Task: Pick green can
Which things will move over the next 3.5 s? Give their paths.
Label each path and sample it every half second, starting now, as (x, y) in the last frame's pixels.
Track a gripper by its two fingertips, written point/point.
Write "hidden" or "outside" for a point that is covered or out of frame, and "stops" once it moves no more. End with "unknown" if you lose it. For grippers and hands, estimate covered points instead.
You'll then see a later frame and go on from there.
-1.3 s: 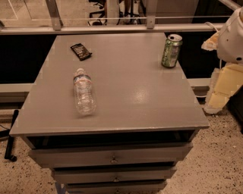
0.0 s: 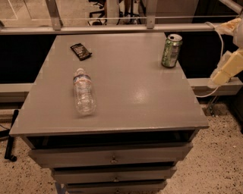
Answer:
green soda can: (172, 51) (172, 51) (172, 51) (172, 51) (172, 51) (172, 51) (170, 49) (169, 47)
robot gripper: (210, 86)/(215, 29) (200, 72)/(212, 28) (190, 64)/(204, 30) (181, 62)/(195, 32) (174, 61)/(187, 36) (169, 56)/(178, 40) (166, 52)/(174, 41) (164, 50)/(172, 40)

